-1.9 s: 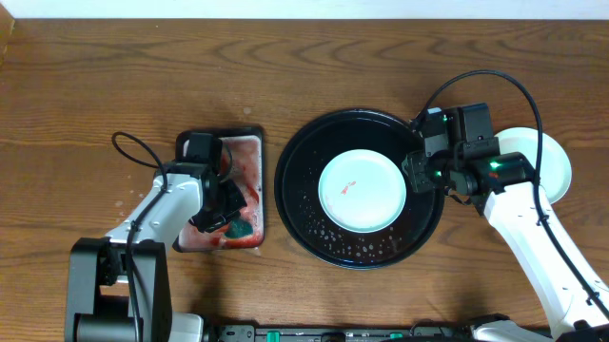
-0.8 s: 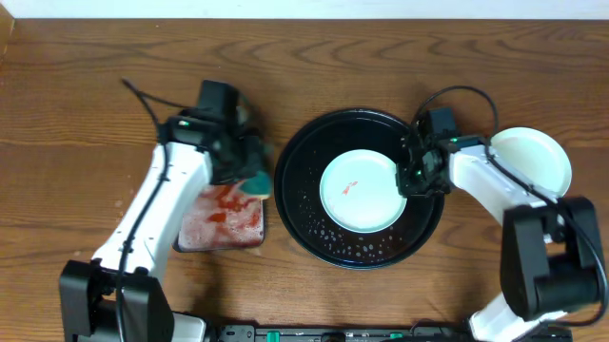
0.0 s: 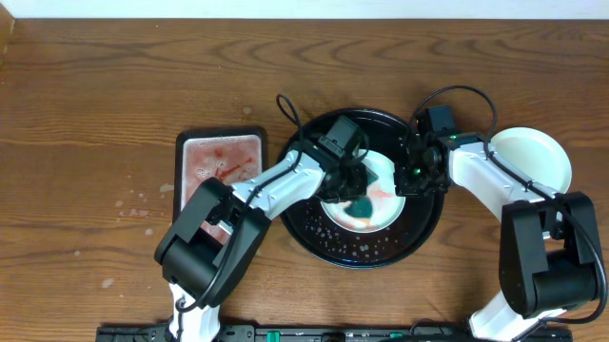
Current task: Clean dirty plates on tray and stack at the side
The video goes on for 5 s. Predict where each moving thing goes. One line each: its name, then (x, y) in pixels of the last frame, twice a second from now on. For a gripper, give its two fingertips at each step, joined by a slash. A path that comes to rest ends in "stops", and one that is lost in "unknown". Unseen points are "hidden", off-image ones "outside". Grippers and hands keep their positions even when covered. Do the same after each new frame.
green sponge: (360, 200) (339, 193) (371, 203) (351, 199) (337, 191) (351, 199) (361, 205) (336, 189) (270, 188) (232, 202) (230, 211)
pale green plate: (363, 191) (358, 190) (358, 191) (357, 191) (357, 191) (357, 191) (358, 192) (358, 192) (358, 192) (370, 186) (375, 180)
robot's left gripper: (360, 194)/(362, 194) (322, 189)/(325, 189) (384, 194)/(387, 193) (351, 192)/(354, 192) (327, 175)/(329, 175) (380, 192)/(382, 192) (356, 197)/(358, 197) (322, 173)/(324, 173) (256, 158)/(263, 157) (219, 191)/(225, 189) (203, 195)/(231, 187)
robot's right gripper: (401, 190)/(401, 190) (397, 194)/(397, 194) (397, 194)/(397, 194) (398, 195)/(398, 195) (398, 195)/(398, 195) (398, 196)/(398, 196) (399, 196)/(399, 196) (399, 196)/(399, 196) (398, 191)/(398, 191) (412, 173)/(412, 173) (409, 166)/(409, 166)

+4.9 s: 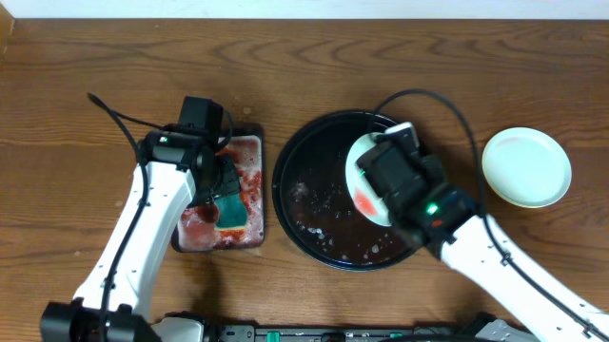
pale green plate: (377, 180) (369, 180) (370, 177) (373, 177) (381, 179) (391, 181) (395, 181) (398, 179) (441, 176) (470, 176) (481, 174)
robot's left gripper: (206, 192)/(231, 184) (194, 203)/(232, 193) stops
robot's right gripper: (416, 165)/(416, 165) (395, 171)/(395, 171) (393, 170)/(393, 170) (393, 170)/(393, 170) (405, 165)/(405, 165) (408, 164)/(408, 164) (408, 164)/(408, 164) (408, 164)/(408, 164) (478, 150)/(478, 150) (528, 168)/(542, 179) (506, 174)/(506, 174)

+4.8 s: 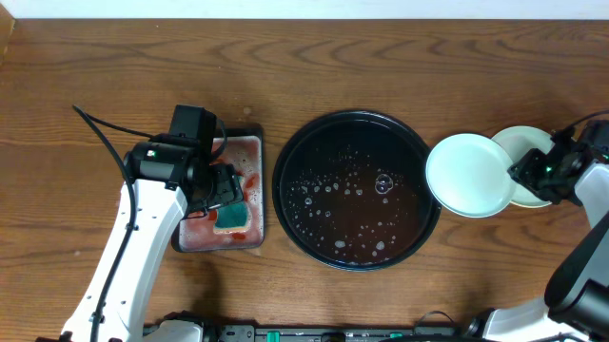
green sponge: (230, 214) (230, 214) (230, 214) (230, 214) (230, 214) (230, 210) (229, 205) stops
pale green plate: (470, 176) (498, 171) (526, 165) stops
robot's left gripper: (194, 203)/(233, 192) (194, 203)/(233, 192) (194, 204)/(233, 192) (194, 204)/(233, 192) (194, 204)/(233, 193) (194, 204)/(233, 192) (191, 209)/(231, 199) (183, 187)/(222, 177) (175, 198)/(210, 190) stops
robot's right gripper: (510, 170)/(522, 179) (535, 176)/(535, 176) (574, 148)/(593, 165) (433, 199)/(475, 190) (437, 212)/(489, 202) (429, 201)/(479, 191) stops

